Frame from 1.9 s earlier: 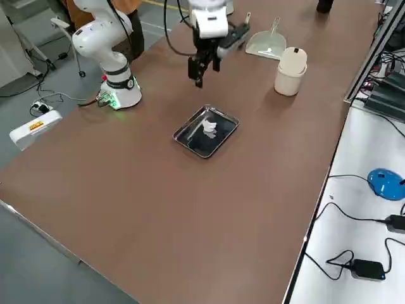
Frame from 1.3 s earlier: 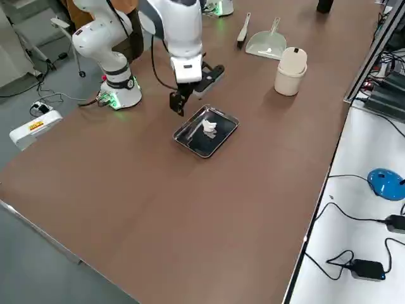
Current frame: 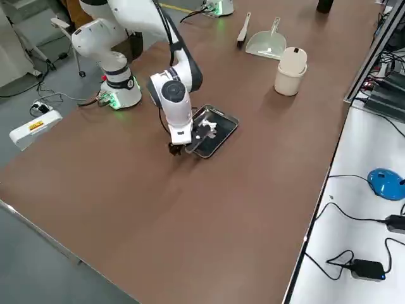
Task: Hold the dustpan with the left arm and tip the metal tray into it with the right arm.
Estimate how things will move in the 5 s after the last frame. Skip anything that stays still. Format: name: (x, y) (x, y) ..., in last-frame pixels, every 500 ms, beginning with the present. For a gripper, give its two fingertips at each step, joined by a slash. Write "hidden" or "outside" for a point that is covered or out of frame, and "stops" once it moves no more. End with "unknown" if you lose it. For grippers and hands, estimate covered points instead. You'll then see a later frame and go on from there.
metal tray: (206, 132) (206, 132) (206, 132) (208, 131) (217, 127) (224, 120) (228, 110) (231, 101) (231, 92) (232, 82) (234, 72)
crumpled white paper: (209, 126) (209, 126) (209, 126) (211, 126) (223, 126) (230, 126) hidden hidden hidden (237, 75) (239, 69)
robot's left gripper: outside outside (275, 6)/(287, 7) (273, 12)/(285, 13) (271, 19)/(283, 21) (270, 22)/(282, 23) (271, 22)/(281, 24) (272, 24)/(279, 25) (273, 24)/(278, 25) (276, 24)/(281, 24) (278, 17)/(283, 18)
robot's right gripper: (179, 153)/(192, 138) (185, 152)/(194, 143) (187, 152)/(191, 148) (189, 150)/(190, 149) (195, 144)/(196, 143) (207, 134)/(207, 133) (218, 124)/(219, 123) (221, 116)/(222, 115) (222, 104)/(222, 103) (223, 94)/(223, 94) (223, 82)/(224, 81)

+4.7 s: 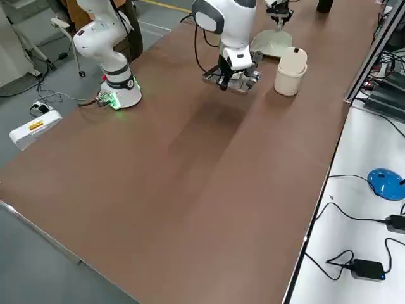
metal tray: (232, 78) (235, 68) (239, 58) (239, 51) (238, 44) (240, 41) (242, 39) (245, 37) (245, 35) stops
pale green dustpan: (272, 41) (264, 42) (256, 42) (252, 47) (248, 54) (246, 57) stops
crumpled white paper: (237, 75) (241, 65) (246, 56) hidden hidden hidden hidden hidden hidden hidden (246, 60)
robot's left gripper: (278, 22)/(283, 23) (276, 15)/(281, 16) (263, 18)/(268, 19) (255, 31)/(260, 32) (256, 35)/(261, 36) stops
robot's right gripper: (223, 88)/(224, 88) (224, 77)/(224, 76) (230, 64)/(230, 63) (230, 53)/(231, 52) (229, 44)/(229, 44) (232, 33)/(233, 33) (234, 28)/(234, 28) (235, 22)/(235, 22) (236, 19)/(236, 19) (236, 14)/(237, 14) (238, 14)/(239, 15)

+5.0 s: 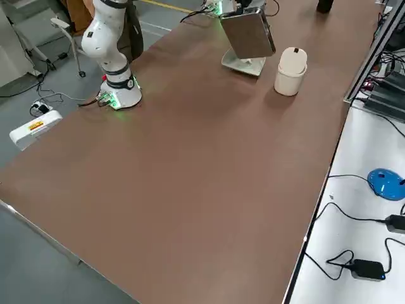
metal tray: (247, 34) (253, 35) (260, 36) (253, 46) (237, 63) (224, 81) (216, 100) (208, 120) (209, 124) stops
pale green dustpan: (245, 58) (256, 45) (267, 32) (283, 24) (302, 18) (315, 16) (317, 19) (320, 21) (316, 22) stops
crumpled white paper: (246, 60) hidden hidden hidden hidden (308, 22) (304, 27) (301, 32) (299, 35) (297, 37) (296, 40)
robot's left gripper: (255, 36)/(260, 37) (259, 32)/(265, 32) (267, 15)/(272, 16) outside outside outside outside outside stops
robot's right gripper: (238, 14)/(239, 15) (243, 15)/(244, 15) (251, 22)/(251, 22) (250, 31)/(251, 31) (228, 57)/(229, 57) (205, 93)/(206, 92) (194, 117)/(194, 117) (188, 136)/(189, 135) (191, 142)/(191, 141) (194, 142)/(195, 141) (191, 145)/(192, 143)

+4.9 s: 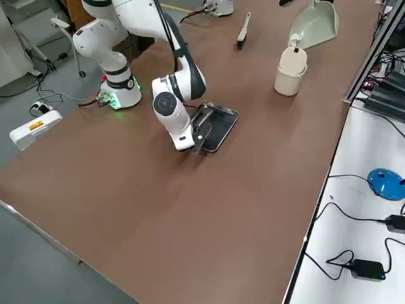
pale green dustpan: (314, 23) (315, 25) (315, 27) (315, 24) (315, 22) (311, 17) (307, 12) (291, 15) (280, 23) (275, 31) (271, 37)
robot's left gripper: outside outside outside outside outside outside outside outside (288, 6)/(293, 6) (282, 13)/(287, 14) (277, 19)/(282, 20)
robot's right gripper: (192, 144)/(193, 143) (189, 147)/(193, 140) (195, 139)/(207, 120) (202, 88)/(217, 71) (204, 64)/(218, 49) (204, 48)/(219, 33) (212, 35)/(224, 21) (211, 39)/(223, 25) (202, 54)/(217, 40) (205, 47)/(218, 33) (206, 45)/(218, 31)

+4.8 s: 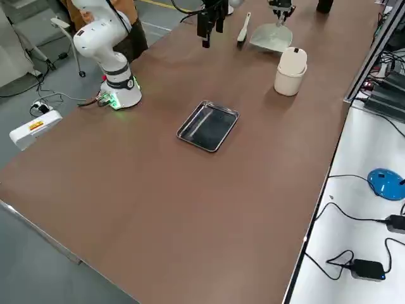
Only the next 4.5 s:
robot's left gripper: (279, 17)/(284, 18) (274, 21)/(279, 22) (273, 22)/(277, 23) (268, 19)/(280, 20) (283, 0)/outside outside outside outside outside outside

